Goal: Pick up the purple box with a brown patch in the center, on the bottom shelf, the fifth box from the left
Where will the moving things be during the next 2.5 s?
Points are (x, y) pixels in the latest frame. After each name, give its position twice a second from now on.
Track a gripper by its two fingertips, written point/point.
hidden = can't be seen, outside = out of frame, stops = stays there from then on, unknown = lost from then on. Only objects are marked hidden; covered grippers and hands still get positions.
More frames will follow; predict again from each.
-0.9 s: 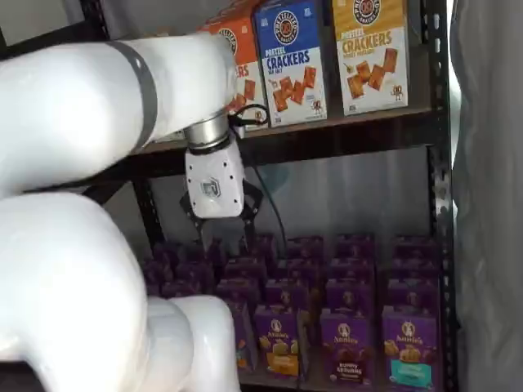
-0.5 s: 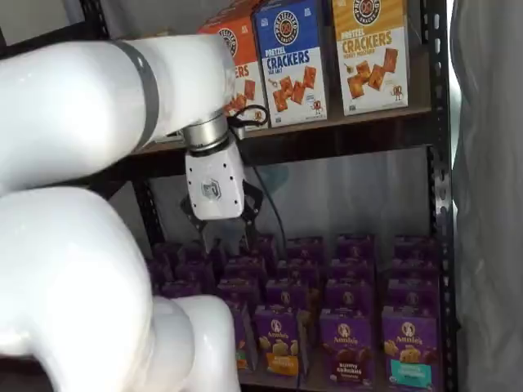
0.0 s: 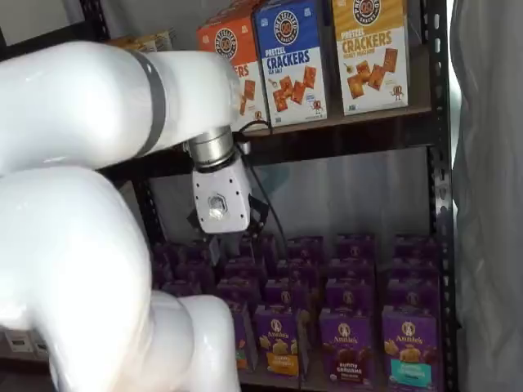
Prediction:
gripper: (218, 258)/(258, 255) (230, 276)/(268, 275) (248, 293)/(285, 293) (269, 310)/(305, 310) (286, 325)/(321, 324) (296, 333)/(330, 333)

